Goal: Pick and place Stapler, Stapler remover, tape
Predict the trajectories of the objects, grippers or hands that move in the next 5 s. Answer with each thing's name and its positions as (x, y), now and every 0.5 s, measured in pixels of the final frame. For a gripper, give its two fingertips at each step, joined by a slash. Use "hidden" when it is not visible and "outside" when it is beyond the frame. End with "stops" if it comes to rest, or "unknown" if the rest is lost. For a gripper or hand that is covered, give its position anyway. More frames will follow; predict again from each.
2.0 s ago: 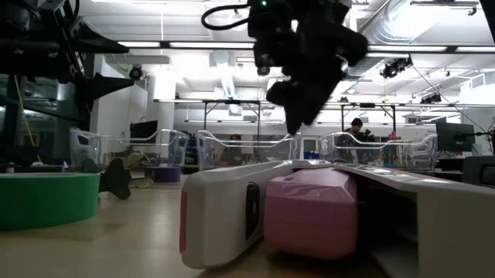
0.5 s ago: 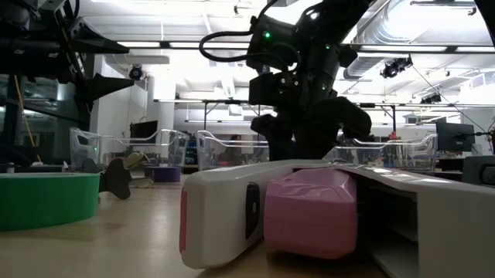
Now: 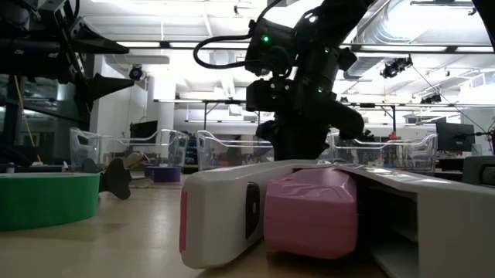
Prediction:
orange tape roll: hidden hidden (322, 128) (342, 132) (362, 137) (377, 146) (387, 157) (389, 159) hidden hidden hidden
robot's right gripper: (286, 192)/(282, 191) (301, 173)/(299, 174) (320, 131)/(320, 132) (328, 126)/(330, 127) (347, 134)/(349, 134) (375, 154)/(378, 154) (379, 164)/(384, 164) (377, 164)/(384, 164) (372, 162)/(385, 162) (353, 141)/(366, 143) (328, 121)/(334, 125)

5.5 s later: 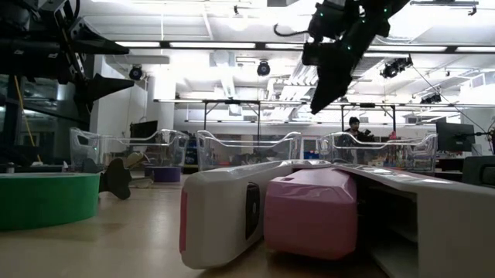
robot's right gripper: (312, 110)/(312, 114) (288, 117)/(284, 122) (284, 123)/(290, 130) (264, 138)/(284, 149) (247, 158)/(274, 171) (247, 163)/(276, 174) (248, 168)/(278, 179) (248, 174)/(276, 184) (257, 179)/(271, 184) (260, 169)/(271, 174) (253, 130)/(262, 138)

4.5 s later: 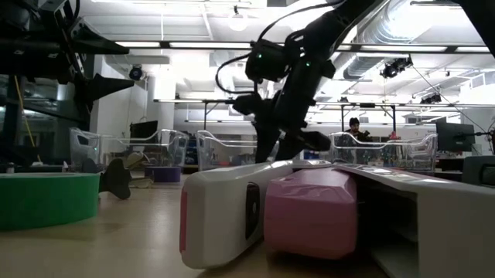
small staple remover: hidden (258, 134) (250, 114) (241, 121) (229, 144) (225, 151) (224, 159) hidden hidden hidden hidden
robot's right gripper: (260, 169)/(271, 174) (253, 130)/(262, 138) (246, 103)/(252, 111) (235, 115)/(239, 119) (224, 144)/(230, 149) (227, 150)/(237, 155) (229, 133)/(240, 140) (273, 111)/(283, 113) (313, 115)/(327, 117) (376, 127)/(395, 130) (417, 146)/(447, 151)

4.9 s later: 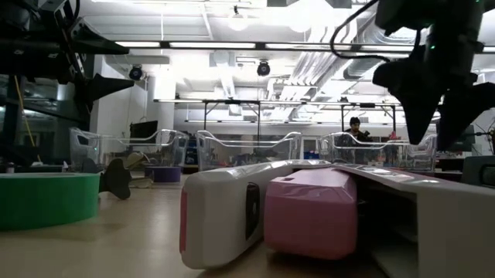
red and black stapler: (486, 175) (486, 175) (486, 175) (483, 174) (481, 173) (478, 173) (409, 138) (353, 94) (316, 63) (291, 50) (278, 45)
robot's right gripper: (418, 147)/(443, 151) (451, 148)/outside (475, 176)/outside outside outside outside (366, 135)/(389, 150) (321, 85)/(332, 101) (297, 53)/(301, 71) (278, 32)/(282, 48) (264, 41)/(267, 56)

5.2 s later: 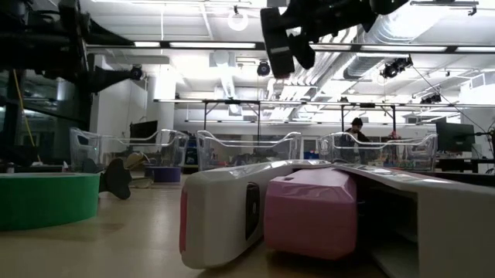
red and black stapler: (277, 43) (288, 24) (289, 19) (283, 17) (276, 19) (264, 24) (255, 28) (245, 32) (244, 32) (244, 33) (238, 43)
robot's left gripper: (135, 73)/(136, 44) (171, 56)/(177, 28) (241, 53)/(253, 29) (256, 42)/(262, 15) (255, 44)/(262, 17) (255, 43)/(262, 15) (255, 44)/(262, 17) (254, 47)/(261, 23) (254, 46)/(260, 28) (254, 46)/(260, 28) (247, 60)/(255, 44)
robot's right gripper: (263, 30)/(265, 47) (276, 0)/(269, 20) outside/(272, 14) outside/(267, 15) outside/(261, 12) (252, 1)/(244, 18) (240, 5)/(235, 22) (237, 10)/(233, 26) (237, 11)/(234, 28) (237, 12)/(234, 29) (241, 14)/(238, 43)

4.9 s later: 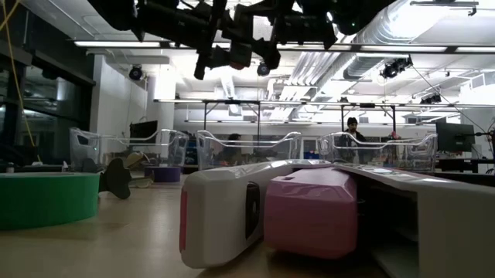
red and black stapler: (241, 39) (219, 66) (193, 80) (167, 95) (146, 110) (146, 125) (146, 139) (147, 144) (149, 145) (151, 145) (153, 144)
robot's left gripper: (248, 58)/(256, 42) (220, 92)/(232, 81) (185, 110)/(198, 102) (166, 113)/(176, 103) (151, 123)/(158, 113) (153, 141)/(158, 132) (153, 151)/(157, 141) (146, 154)/(154, 141) (148, 153)/(155, 141) (153, 151)/(160, 137) (155, 149)/(164, 135)
robot's right gripper: (240, 11)/(237, 41) (253, 26)/(250, 54) (259, 32)/(256, 60) (260, 33)/(257, 61) (260, 34)/(257, 61) (258, 38)/(257, 64) stops

